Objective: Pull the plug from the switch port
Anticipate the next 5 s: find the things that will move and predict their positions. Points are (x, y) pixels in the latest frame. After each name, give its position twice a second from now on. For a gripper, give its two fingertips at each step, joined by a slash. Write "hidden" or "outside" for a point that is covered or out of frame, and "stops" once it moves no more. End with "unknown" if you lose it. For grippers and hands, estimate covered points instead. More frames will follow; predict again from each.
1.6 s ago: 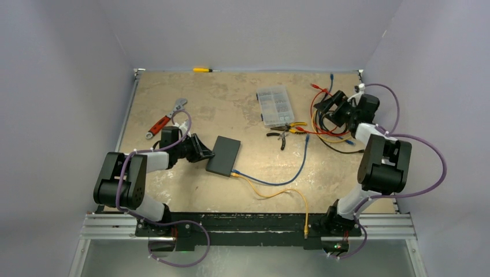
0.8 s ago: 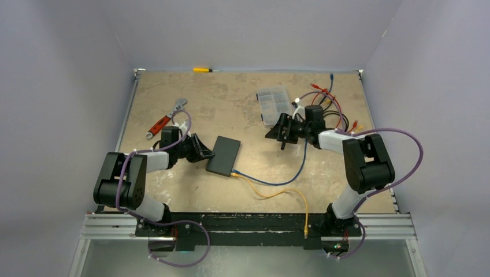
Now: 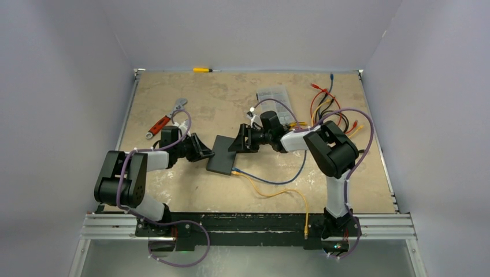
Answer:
robot's right gripper: (228, 150)/(236, 152) (226, 146)/(236, 148) (236, 158)/(247, 157) (238, 164)/(246, 163) (236, 165)/(241, 166) stops

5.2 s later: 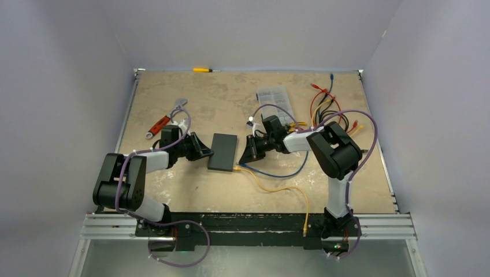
blue ethernet cable: (283, 165) (289, 161) (289, 163) (289, 163) (289, 163) (287, 164) (282, 163) (278, 151) (271, 137) (271, 125) (280, 115)
robot's right gripper: (241, 162)/(242, 162) (251, 151)/(252, 151) (255, 146)/(265, 144) (252, 158)/(263, 155) (254, 161)/(259, 159) (252, 158)/(252, 158) (245, 153)/(245, 153) (241, 130)/(241, 130) (252, 105)/(252, 105) (260, 94)/(260, 94) (275, 80)/(275, 80)

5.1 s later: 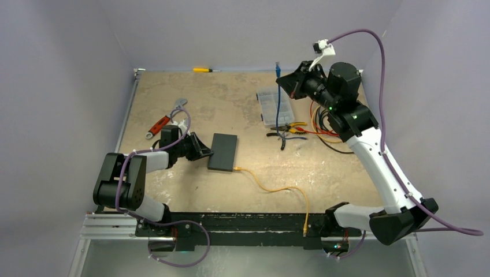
blue ethernet cable: (283, 112) (301, 114) (324, 112) (328, 120) (326, 124) (326, 124) (325, 129) stops
robot's right gripper: (279, 79)/(279, 79) (300, 75)/(300, 75) (327, 72)/(327, 72) (326, 83)/(326, 83) (318, 89)/(318, 89) (320, 94)/(320, 94) (319, 85)/(326, 90) (317, 80)/(329, 87) (284, 104)/(297, 107) (261, 140)/(272, 139) (249, 162)/(257, 160)

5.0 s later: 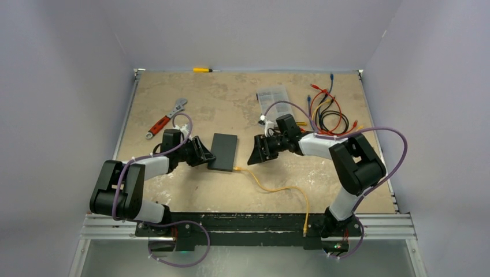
robot's right gripper: (248, 163)/(256, 161) (236, 170)/(243, 168) (232, 169)/(237, 168) (232, 169)/(235, 168) (234, 169)/(235, 169) (234, 169)/(235, 169) (235, 169)/(235, 169) (236, 168)/(236, 168) (237, 169)/(238, 168) (242, 166)/(243, 166) (246, 163)/(254, 160)

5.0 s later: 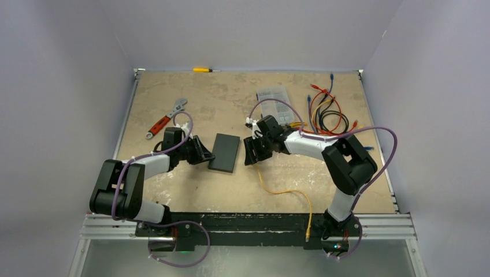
yellow ethernet cable: (287, 197) (287, 197) (288, 196) (286, 188) (285, 165) (305, 147) (317, 131) (321, 115) (323, 114) (324, 120) (325, 124)
robot's right gripper: (246, 163)/(254, 160) (254, 166)/(261, 163) (257, 168)/(257, 168) (253, 161)/(253, 161) (266, 133)/(266, 133) (297, 111)/(297, 111) (314, 97)/(314, 97) (324, 78)/(324, 78) (329, 78)/(329, 78) (323, 84)/(328, 87) (320, 69)/(336, 77)

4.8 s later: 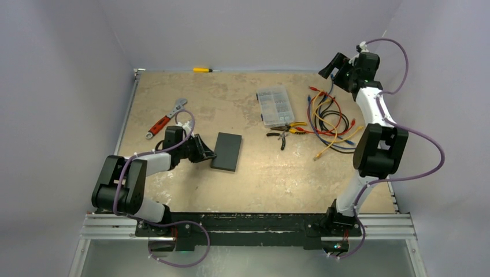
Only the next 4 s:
robot's left gripper: (213, 155)/(215, 154) (207, 150)/(214, 146) (198, 139)/(211, 132) (184, 129)/(200, 123) (154, 135)/(172, 122) (147, 148)/(168, 139) (155, 138)/(177, 134) (156, 131)/(178, 126) (155, 132)/(177, 127)
robot's right gripper: (321, 73)/(336, 82) (307, 84)/(322, 91) (286, 117)/(302, 120) (302, 110)/(321, 114) (315, 113)/(335, 118) (320, 120)/(342, 125) (323, 120)/(344, 125) (320, 114)/(341, 118) (320, 114)/(341, 118)

